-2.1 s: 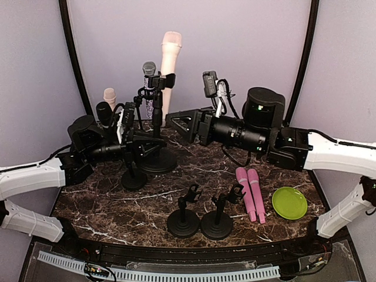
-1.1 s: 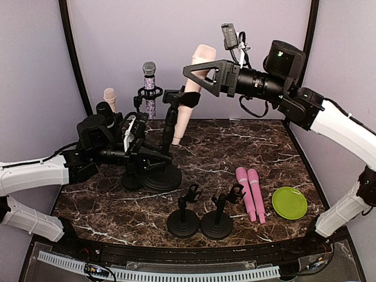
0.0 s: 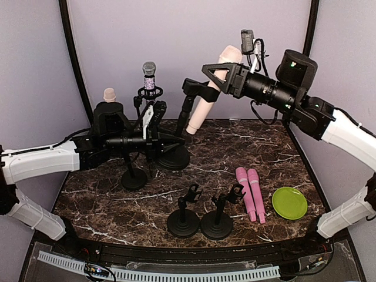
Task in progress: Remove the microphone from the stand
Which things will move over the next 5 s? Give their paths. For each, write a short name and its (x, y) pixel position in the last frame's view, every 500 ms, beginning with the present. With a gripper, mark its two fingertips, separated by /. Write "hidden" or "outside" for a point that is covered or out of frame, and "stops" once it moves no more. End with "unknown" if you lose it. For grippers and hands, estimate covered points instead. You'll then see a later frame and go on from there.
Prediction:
beige microphone: (213, 89) (233, 97) (237, 115) (238, 133) (235, 147) (233, 147) (231, 146) (230, 145) (234, 150) (236, 157) (236, 156)
short black microphone stand: (182, 126) (203, 127) (211, 143) (215, 159) (215, 175) (215, 176) (215, 177) (215, 176) (217, 179) (218, 182) (218, 183)
robot's left gripper: (182, 137)/(183, 141) (200, 138)/(202, 141) (212, 150)/(213, 153) (213, 168)/(214, 171) (212, 175)/(214, 183) (203, 165)/(209, 178) (193, 156)/(201, 168) (183, 148)/(193, 161) (175, 148)/(186, 161) (182, 140)/(191, 156) (206, 143)/(211, 161)
robot's right gripper: (203, 69)/(209, 69) (221, 78)/(230, 78) (228, 96)/(239, 96) (228, 118)/(238, 117) (225, 133)/(235, 131) (223, 134)/(232, 131) (218, 135)/(227, 131) (215, 133)/(225, 128) (218, 138)/(227, 133) (224, 138)/(242, 131) (231, 139)/(249, 134)

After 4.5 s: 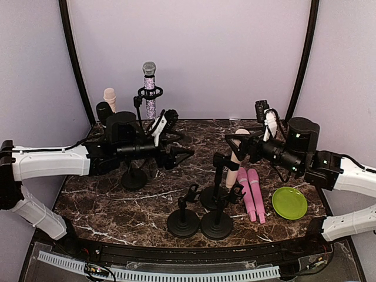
beige microphone: (236, 158) (236, 155) (235, 153) (235, 153) (237, 152) (239, 150) (265, 147) (278, 163) (277, 177) (274, 188) (270, 191)
robot's left gripper: (185, 137)/(193, 153) (208, 146)/(213, 163) (214, 153)/(218, 171) (215, 155)/(222, 174) (216, 154)/(224, 171) (219, 159)/(222, 165) (217, 159)/(220, 166) (217, 158)/(220, 165) (213, 151)/(223, 169) (182, 133)/(193, 149) (168, 149)/(178, 165)
robot's right gripper: (226, 137)/(244, 130) (231, 139)/(249, 135) (229, 140)/(241, 137) (230, 140)/(241, 137) (230, 140)/(241, 137) (234, 136)/(246, 134) (261, 128)/(274, 129) (271, 148)/(284, 148) (270, 156)/(282, 157) (267, 165)/(279, 166) (260, 166)/(271, 168)

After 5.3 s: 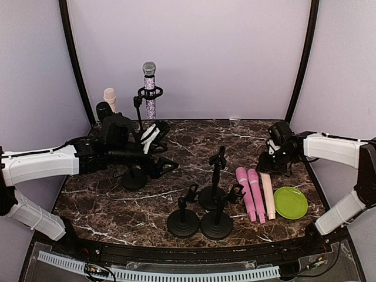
pink microphone: (246, 193) (241, 194) (236, 195) (233, 196) stops
black microphone: (111, 129) (111, 129) (111, 129) (111, 129) (111, 129) (110, 129) (102, 130) (99, 130) (99, 130) (104, 127) (107, 130)
robot's left gripper: (168, 149)/(178, 166) (167, 149)/(177, 166) (167, 149)/(177, 166) (166, 149)/(176, 166) (150, 159)/(162, 173) (125, 166)/(143, 171) (118, 162)/(135, 164) (120, 173)/(131, 174) (111, 171)/(124, 170) (111, 162)/(125, 163) (114, 161)/(127, 163)
robot's right gripper: (258, 169)/(268, 172) (254, 173)/(264, 176) (251, 172)/(267, 176) (253, 167)/(271, 173) (257, 159)/(276, 164) (263, 147)/(281, 154) (267, 145)/(285, 152) stops

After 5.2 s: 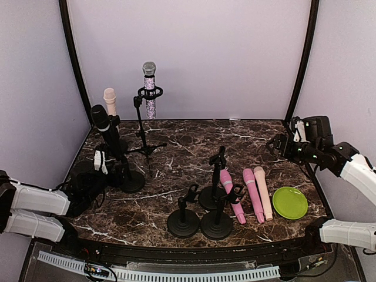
black microphone: (107, 132) (107, 132) (107, 132) (108, 131) (103, 128) (98, 116) (99, 92) (110, 70) (114, 62) (118, 64) (124, 68)
tall black microphone stand: (124, 157) (124, 157) (124, 157) (124, 157) (120, 156) (117, 147) (121, 129) (134, 112) (144, 107) (150, 116) (154, 124)
robot's left gripper: (114, 162)/(127, 164) (113, 168)/(128, 170) (117, 170)/(131, 172) (122, 166)/(131, 167) (124, 164)/(127, 165) (121, 159)/(125, 160) (127, 144)/(130, 145) (142, 124)/(144, 125) (155, 125)/(155, 127) (160, 139)/(158, 142) (164, 148)/(162, 151)
robot's right gripper: (267, 144)/(285, 152) (267, 144)/(285, 152) (267, 145)/(285, 152) (267, 144)/(285, 151) (267, 143)/(285, 151) (267, 143)/(285, 151) (270, 131)/(288, 140) (264, 113)/(275, 122) (219, 107)/(228, 113) (163, 105)/(172, 104) (147, 118)/(152, 117)

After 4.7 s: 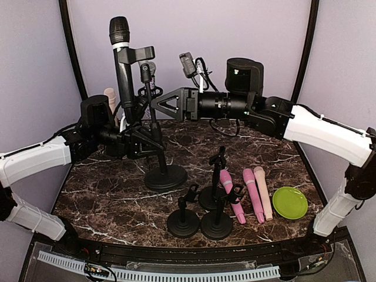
black microphone: (124, 68) (125, 69) (136, 67) (151, 61) (163, 55) (167, 54) (165, 57) (164, 62) (163, 68) (159, 69) (161, 69)
tall black microphone stand: (154, 123) (154, 125) (164, 126) (172, 122) (175, 118) (175, 115) (173, 117) (172, 120) (170, 123) stops
robot's left gripper: (164, 147)/(162, 150) (164, 148)/(161, 151) (169, 143)/(161, 152) (170, 139)/(164, 151) (169, 138)/(165, 153) (171, 140)/(169, 154) (173, 144)/(172, 156) (172, 147)/(173, 150) (168, 149)/(169, 151) stops
robot's right gripper: (152, 105)/(160, 104) (145, 118)/(148, 118) (155, 122)/(157, 121) (166, 112)/(168, 111) (169, 107)/(171, 107) (171, 103)/(173, 103) (166, 111)/(169, 111) (168, 111)/(172, 110) (160, 118)/(179, 119) (155, 125)/(169, 126) (159, 126)/(169, 127)

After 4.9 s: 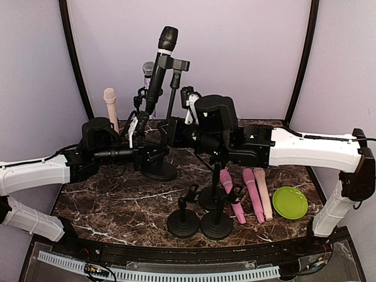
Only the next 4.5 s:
black microphone: (160, 69) (166, 69) (162, 65) (155, 65) (152, 67) (154, 68) (162, 67) (167, 60) (158, 58) (144, 61)
tall black microphone stand: (168, 123) (171, 126) (168, 123) (163, 120) (160, 119) (161, 121) (166, 123) (170, 122) (164, 119) (152, 113)
robot's left gripper: (167, 149)/(168, 151) (168, 151)/(169, 154) (169, 151)/(168, 154) (161, 143)/(163, 145) (159, 142)/(161, 144) (159, 143)/(161, 145) (162, 148)/(164, 150) (168, 149)/(167, 152) (167, 148)/(167, 151) (151, 136)/(153, 138)
robot's right gripper: (159, 126)/(169, 127) (165, 129)/(170, 128) (166, 127)/(171, 124) (172, 117)/(186, 120) (150, 127)/(165, 131) (155, 125)/(166, 127) (162, 131)/(167, 131) (166, 132)/(169, 129) (165, 131)/(169, 128) (187, 106)/(198, 111)

